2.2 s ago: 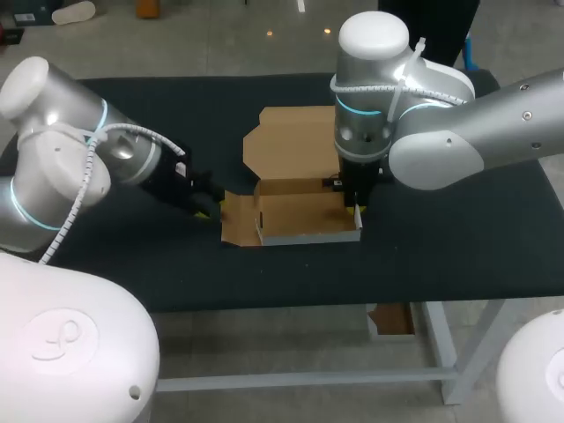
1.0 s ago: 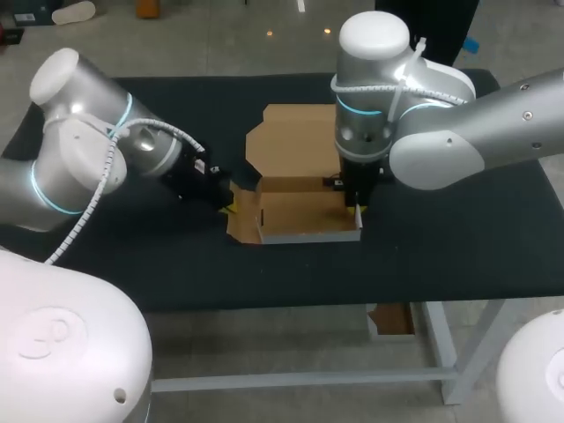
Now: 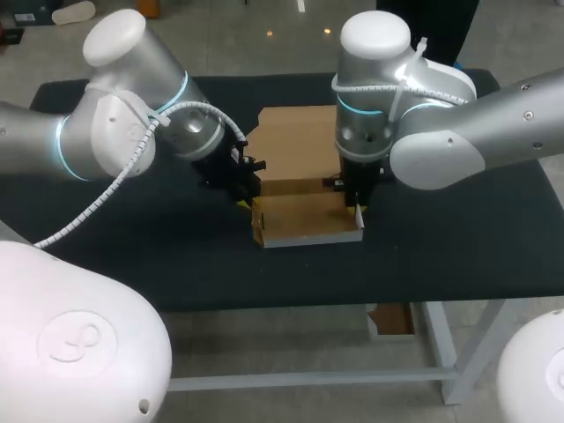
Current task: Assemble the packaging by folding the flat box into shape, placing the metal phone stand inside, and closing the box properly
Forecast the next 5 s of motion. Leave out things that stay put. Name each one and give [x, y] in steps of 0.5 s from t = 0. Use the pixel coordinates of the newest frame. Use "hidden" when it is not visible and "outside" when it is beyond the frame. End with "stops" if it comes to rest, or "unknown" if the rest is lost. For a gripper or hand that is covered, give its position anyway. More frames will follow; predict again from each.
robot's left gripper: [251, 199] [232, 196] [201, 208] [202, 215] [210, 220] [220, 222] [232, 219] [239, 213] [238, 210] [241, 211] [248, 209]

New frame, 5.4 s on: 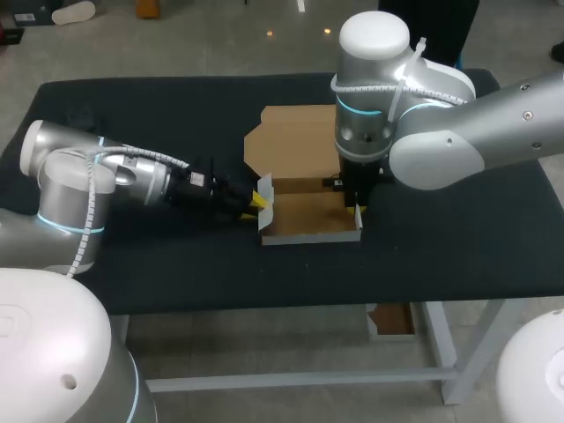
robot's left gripper: [254, 207] [259, 206] [261, 208] [263, 210] stops

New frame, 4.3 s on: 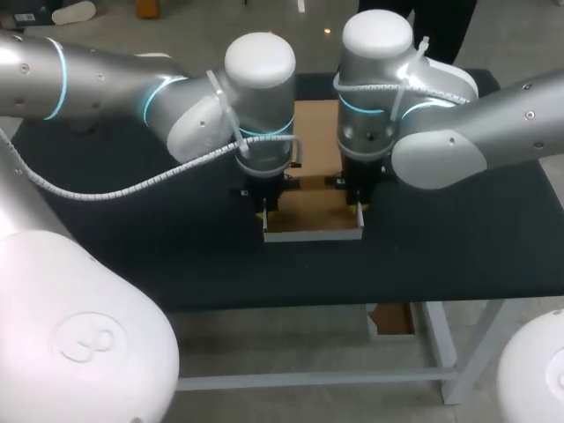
cardboard box: [308, 173] [305, 171] [305, 171] [305, 171] [301, 172] [294, 172] [286, 173] stops
robot's left gripper: [264, 212] [265, 212] [265, 212] [265, 213] [260, 212] [253, 213] [240, 215] stops
robot's right gripper: [360, 207] [359, 201] [371, 199] [385, 200] [382, 194] [403, 199] [411, 204] [408, 205] stops

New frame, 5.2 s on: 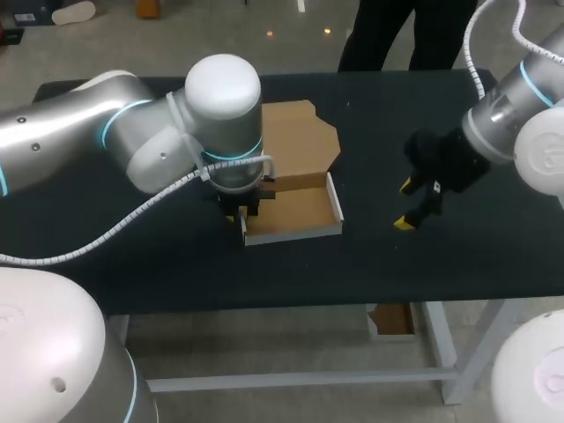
robot's left gripper: [240, 214] [236, 215] [236, 215] [238, 214] [235, 206] [202, 215] [169, 219] [149, 215] [137, 207] [134, 205] [132, 205]
robot's right gripper: [406, 205] [407, 205] [406, 205] [407, 205] [408, 202] [417, 200] [444, 195] [469, 201] [489, 208] [494, 203] [492, 202]

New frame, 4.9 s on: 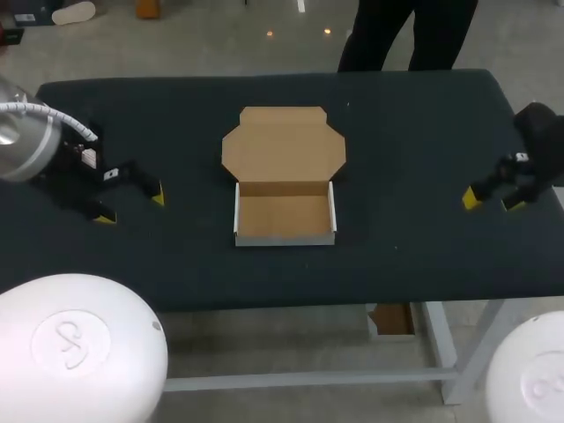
robot's left gripper: [132, 205] [129, 205] [125, 201] [120, 188] [110, 176] [107, 169] [105, 168] [95, 169] [90, 165] [89, 158] [86, 152]

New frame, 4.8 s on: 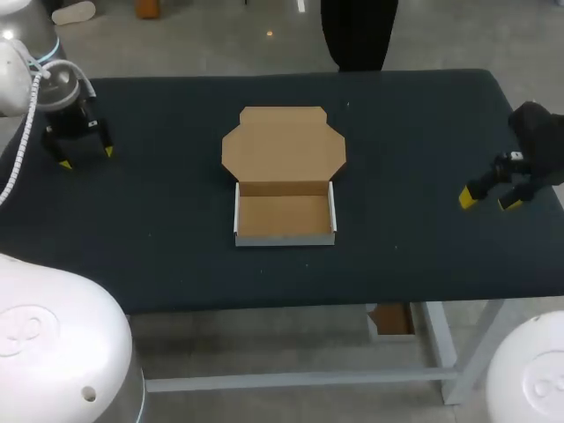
robot's left gripper: [86, 155] [86, 148] [86, 142] [84, 136] [81, 132] [82, 127] [82, 123] stops

